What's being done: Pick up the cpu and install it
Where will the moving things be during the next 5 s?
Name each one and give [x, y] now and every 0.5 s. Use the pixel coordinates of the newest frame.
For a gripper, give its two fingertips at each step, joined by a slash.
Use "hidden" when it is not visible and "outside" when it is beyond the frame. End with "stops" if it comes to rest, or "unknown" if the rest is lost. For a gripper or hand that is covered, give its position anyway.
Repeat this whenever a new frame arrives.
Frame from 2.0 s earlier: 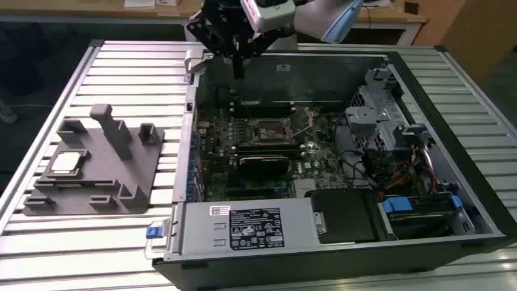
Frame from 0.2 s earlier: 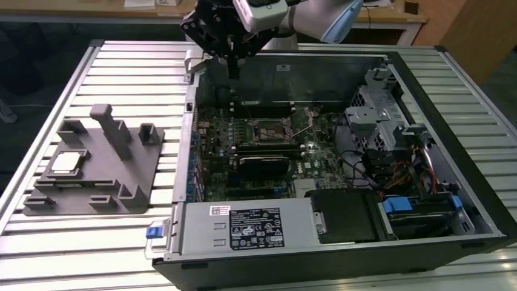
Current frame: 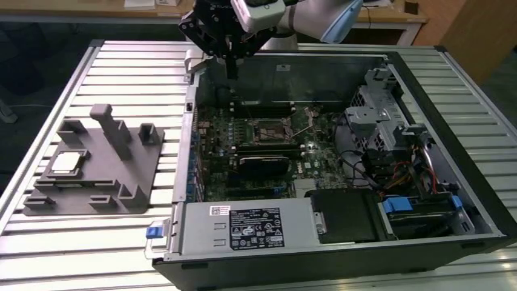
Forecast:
gripper: [232, 76]/[231, 76] [228, 76]/[228, 76] [224, 76]/[224, 76] [219, 76]/[219, 76] [214, 76]/[213, 76] [209, 76]/[208, 76] [203, 76]/[203, 76] [198, 76]/[197, 76] [192, 76]/[191, 76] [186, 76]/[185, 76] [179, 76]/[179, 76]

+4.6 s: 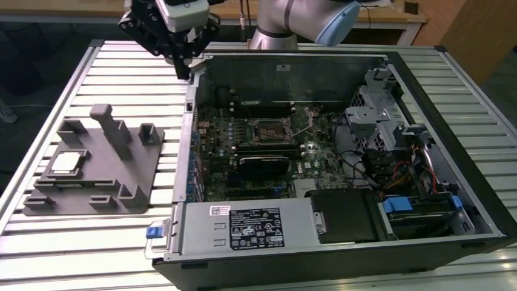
gripper: [185, 76]/[184, 76] [178, 76]/[178, 76] [172, 76]/[171, 76] [166, 76]/[165, 76] [160, 76]/[160, 76] [154, 76]/[154, 76] [148, 76]/[148, 76] [142, 76]/[142, 76] [135, 76]/[135, 76] [128, 76]/[128, 76] [121, 76]/[121, 76]

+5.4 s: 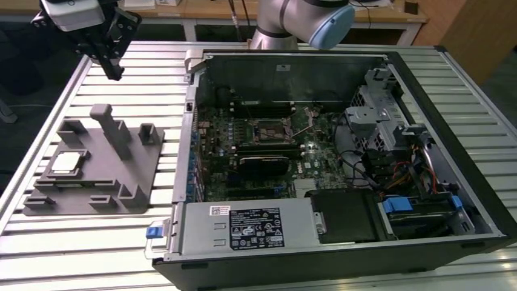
gripper: [117, 76]/[116, 76] [111, 76]/[110, 76] [105, 76]/[105, 76] [99, 76]/[98, 76] [91, 76]/[91, 76] [83, 77]/[82, 77] [76, 79]/[76, 79] [70, 81]/[70, 81] [65, 83]/[65, 83] [61, 86]/[61, 86] [59, 90]/[58, 90]

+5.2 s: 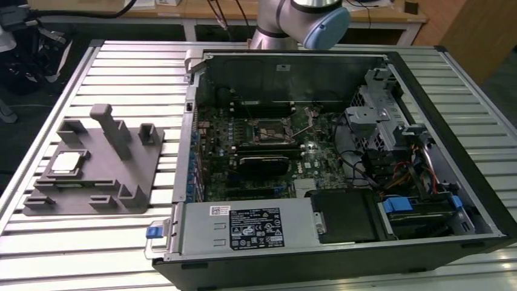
gripper: [58, 91]/[57, 91] [56, 95]/[56, 95] [55, 98]/[55, 98] [54, 103]/[53, 103] [53, 106]/[53, 106] [54, 110]/[54, 110] [57, 114]/[56, 114] [59, 117]/[59, 117] stops

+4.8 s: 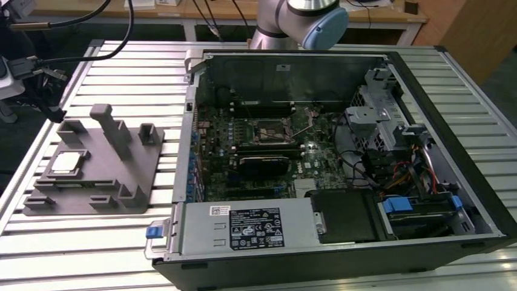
gripper: [60, 118]/[59, 118] [60, 120]/[60, 120] [59, 122]/[59, 122] [57, 124]/[56, 124] [56, 126]/[55, 126] [55, 129]/[54, 129] [54, 130]/[54, 130] [54, 132]/[54, 132] [55, 133]/[55, 133] stops

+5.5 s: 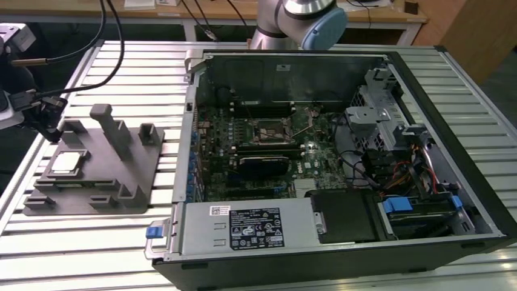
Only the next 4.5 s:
gripper: [57, 138]/[57, 138] [57, 139]/[57, 139] [57, 140]/[57, 140] [58, 142]/[58, 142] [58, 145]/[58, 145] [59, 150]/[58, 150] [61, 154]/[61, 154] [64, 156]/[63, 156] stops

